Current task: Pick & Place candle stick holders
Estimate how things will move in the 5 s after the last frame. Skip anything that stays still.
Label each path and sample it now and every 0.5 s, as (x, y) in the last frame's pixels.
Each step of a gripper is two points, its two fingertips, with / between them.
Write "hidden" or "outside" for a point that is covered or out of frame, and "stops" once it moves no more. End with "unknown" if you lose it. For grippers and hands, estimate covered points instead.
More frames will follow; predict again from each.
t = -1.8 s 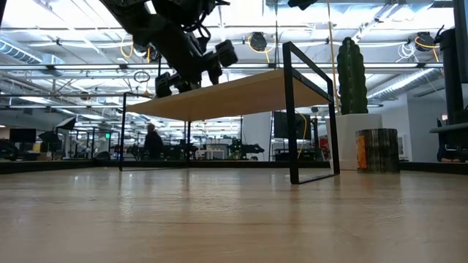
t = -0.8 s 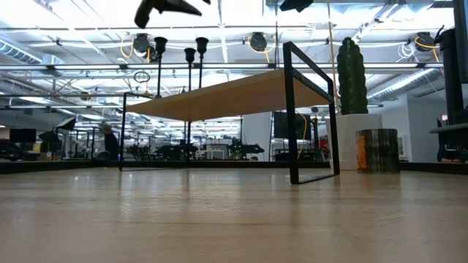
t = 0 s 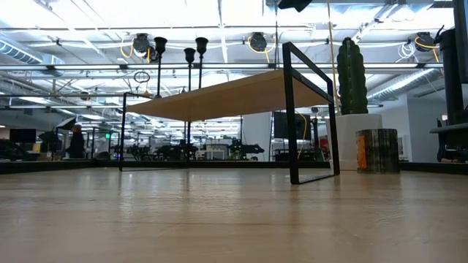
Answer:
robot's right gripper: outside/(284, 2) outside outside outside outside outside outside outside outside stops

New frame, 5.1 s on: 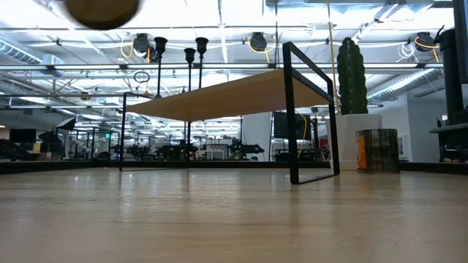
silver striped candle jar: (101, 1) (211, 1) (250, 19) (226, 43) (230, 56) (229, 59) (228, 61) (226, 62) stops
robot's left gripper: outside outside (231, 13)/(231, 13) (209, 41)/(209, 41) (212, 54)/(212, 54) (213, 57)/(214, 57) (212, 59)/(217, 57) (211, 21)/(217, 16) outside outside outside
robot's right gripper: outside outside outside outside outside outside outside (333, 26)/(332, 27) (364, 41)/(365, 42) (399, 73)/(402, 73) (412, 78)/(419, 78)

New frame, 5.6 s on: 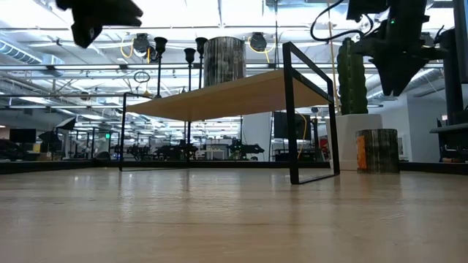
silver candle jar with orange label: (377, 150) (377, 150) (377, 150) (377, 150) (372, 141) (366, 130) (361, 119) (329, 86) (294, 50) (277, 50) (263, 54)
robot's left gripper: (143, 21)/(143, 12) (118, 40)/(115, 32) (111, 56)/(108, 49) (115, 61)/(112, 54) (113, 62)/(110, 55) (113, 62)/(110, 56) (113, 62)/(110, 56) (110, 70)/(108, 64) (108, 75)/(106, 70) stops
robot's right gripper: (387, 83)/(395, 83) (376, 84)/(386, 84) (390, 112)/(400, 112) (389, 112)/(400, 112) (390, 126)/(398, 127) (393, 121)/(393, 121) (378, 99)/(378, 99) (347, 56)/(347, 56) (309, 40)/(309, 40) (290, 44)/(290, 44) (279, 56)/(279, 56)

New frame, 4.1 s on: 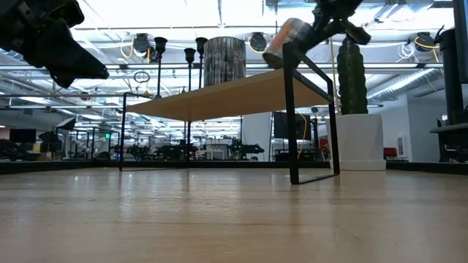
silver candle jar with orange label: (289, 45) (275, 50) (262, 54) (260, 56) (255, 59) (251, 65) (249, 69) stops
robot's left gripper: (108, 75)/(106, 70) (108, 76)/(105, 71) (108, 76)/(105, 71) (108, 76)/(105, 71) (108, 76)/(106, 71) (108, 76)/(105, 71) (108, 76)/(105, 71) (111, 74)/(108, 70) (115, 71)/(113, 66) (119, 59)/(117, 54) (122, 66)/(121, 62)
robot's right gripper: (307, 40)/(307, 40) (289, 47)/(289, 47) (279, 56)/(279, 56) (278, 56)/(278, 56) (272, 61)/(273, 61) (266, 59)/(266, 59) (259, 53)/(263, 56) (256, 33)/(257, 34) (245, 22)/(245, 22) (275, 24)/(275, 24) outside

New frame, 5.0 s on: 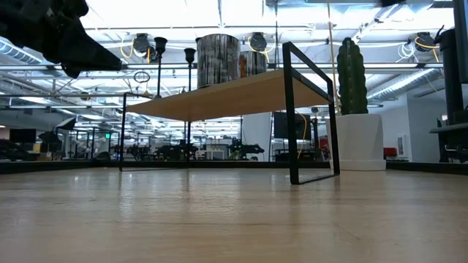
robot's left gripper: (122, 66)/(121, 62) (121, 66)/(119, 62) (117, 64)/(113, 60) (118, 58)/(115, 53) stops

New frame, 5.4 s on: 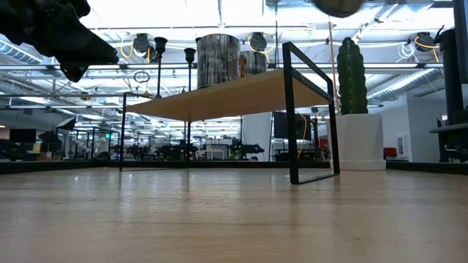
candle jar with orange heart label: (339, 0) (291, 10) (284, 27) (280, 45) (277, 56) (277, 54) (276, 54) (272, 55) (266, 56) stops
robot's right gripper: outside (308, 9)/(308, 9) (295, 44)/(295, 44) (282, 51)/(283, 52) (281, 46)/(283, 49) (297, 19)/(297, 20) (316, 50)/(316, 50) (299, 51)/(299, 51) (317, 38)/(317, 38) outside outside

